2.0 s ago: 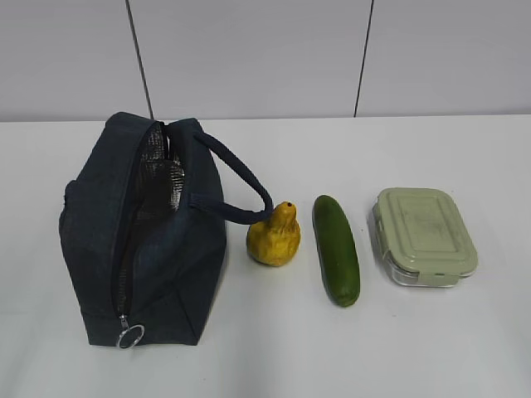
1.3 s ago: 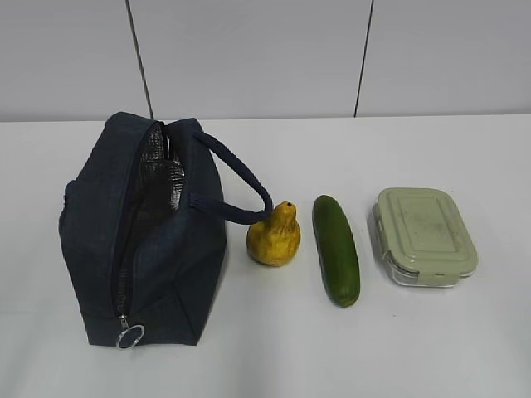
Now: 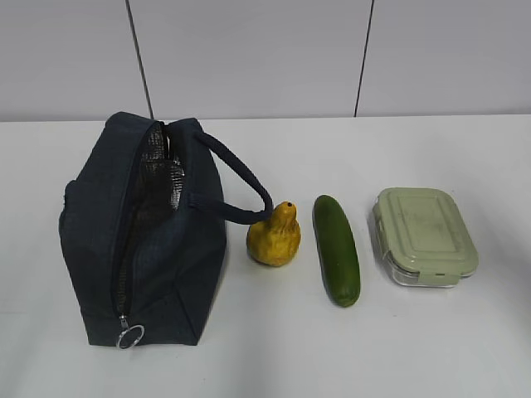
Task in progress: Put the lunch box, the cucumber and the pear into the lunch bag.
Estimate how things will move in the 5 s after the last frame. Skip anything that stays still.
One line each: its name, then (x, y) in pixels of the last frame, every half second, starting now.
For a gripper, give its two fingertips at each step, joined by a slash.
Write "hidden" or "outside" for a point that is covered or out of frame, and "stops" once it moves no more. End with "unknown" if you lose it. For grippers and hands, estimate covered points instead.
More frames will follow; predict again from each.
robot's right gripper: outside outside (515, 141)/outside (458, 154)/(489, 157) (459, 170)/(481, 181) (460, 195)/(481, 206) (481, 211)/(500, 223) (454, 221)/(468, 232) (455, 217)/(468, 228) (483, 203)/(503, 222) (472, 218)/(491, 239)

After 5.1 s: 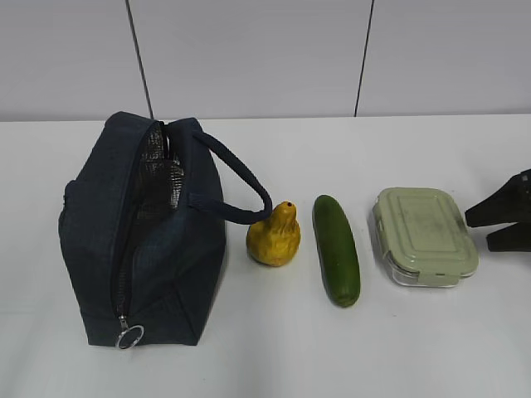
robot's right gripper: (470, 223)/(489, 243) (462, 213)/(481, 233) (443, 222)/(466, 238) (443, 223)/(466, 238) (438, 220)/(460, 237) (438, 225)/(460, 243) (435, 233)/(457, 251) (435, 234)/(453, 250) (435, 233)/(451, 248) (436, 235)/(450, 248) (437, 238)/(451, 251)

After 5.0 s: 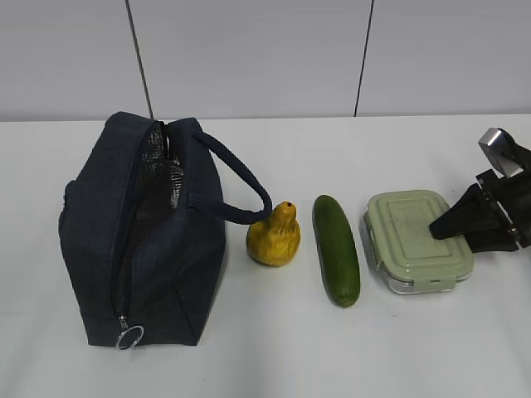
dark blue lunch bag: (145, 233) (145, 233) (145, 233) (145, 233) (145, 233) (145, 233) (147, 232) (150, 231) (153, 231) (150, 225) (155, 222)
robot's left gripper: outside outside outside outside (29, 248)/(59, 243) (55, 257)/(71, 254) (61, 251)/(77, 247) (85, 238)/(102, 234) (91, 247)/(108, 242) (102, 237)/(103, 236) (116, 222)/(116, 222)

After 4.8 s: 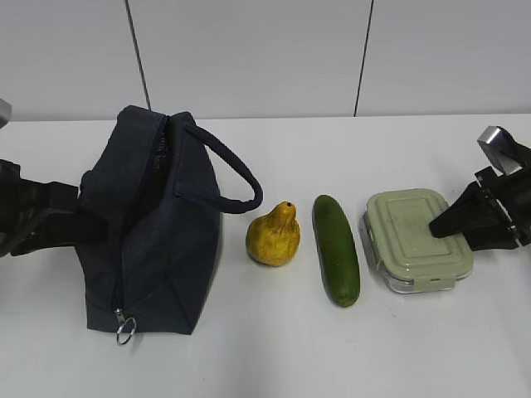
dark blue lunch bag: (151, 222) (162, 222) (174, 218) (191, 219) (202, 221) (204, 223) (206, 226) (206, 226) (204, 232) stops
green-lidded lunch box: (417, 240) (424, 232) (427, 224) (427, 219) (428, 203) (429, 172) (431, 143) (402, 132) (377, 120) (337, 112) (309, 107)
robot's left gripper: (106, 230)/(106, 230) (128, 233)/(128, 233) (151, 225)/(151, 225) (179, 228)/(180, 227) (205, 224)/(205, 224) (202, 234)/(202, 234) (202, 236)/(202, 236) (202, 236)/(202, 236) (200, 248)/(200, 248) stops
robot's right gripper: (438, 235)/(451, 248) (442, 227)/(457, 239) (445, 218)/(460, 230) (445, 213)/(460, 224) (445, 208)/(461, 219) (444, 174)/(458, 186) (449, 139)/(463, 154) (427, 123)/(441, 140) (395, 115)/(410, 132) (352, 111)/(368, 129) (337, 99)/(352, 120)

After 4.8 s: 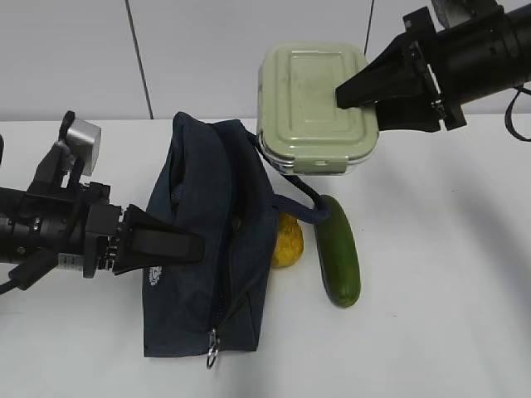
dark blue lunch bag: (209, 236) (205, 229) (200, 221) (199, 220) (198, 221) (195, 221) (192, 222) (190, 221) (189, 222) (187, 223) (185, 224)
green-lidded lunch box: (316, 109) (301, 105) (285, 102) (276, 131) (270, 166) (269, 176) (268, 185) (256, 184) (229, 203) (208, 217) (202, 224)
robot's left gripper: (202, 250)/(202, 250) (177, 214)/(177, 214) (171, 210)/(171, 210) (171, 211)/(171, 211) (171, 211)/(171, 211) (171, 211)/(171, 211) (171, 209)/(171, 209) (172, 206)/(172, 206) stops
robot's right gripper: (338, 101)/(353, 121) (336, 96)/(351, 117) (315, 94)/(330, 116) (283, 113)/(300, 133) (290, 153)/(309, 170) (295, 163)/(315, 179) (280, 173)/(304, 184) (264, 176)/(289, 185) (232, 184)/(259, 190) (203, 190)/(230, 198) (192, 195)/(222, 205)

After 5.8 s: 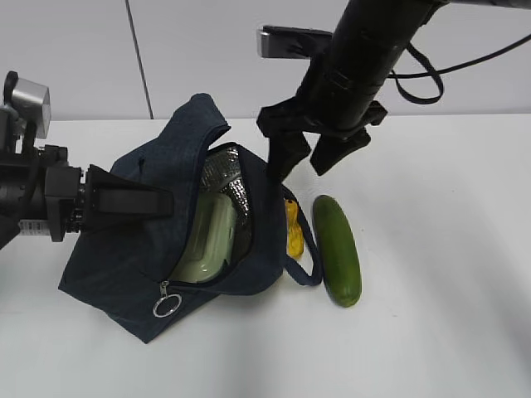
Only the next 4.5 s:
dark blue lunch bag: (182, 227) (179, 230) (173, 229) stops
robot's left gripper: (172, 205)/(172, 205) (171, 215)/(171, 215) (158, 208)/(158, 208) (153, 225)/(153, 225) stops
robot's right gripper: (274, 177)/(311, 171) (317, 181)/(355, 171) (317, 220)/(352, 210) (323, 248)/(356, 238) (326, 255)/(354, 247) (328, 248)/(347, 242) (332, 245)/(351, 239) (327, 251)/(355, 242) (327, 255)/(354, 246) (328, 270)/(355, 260)

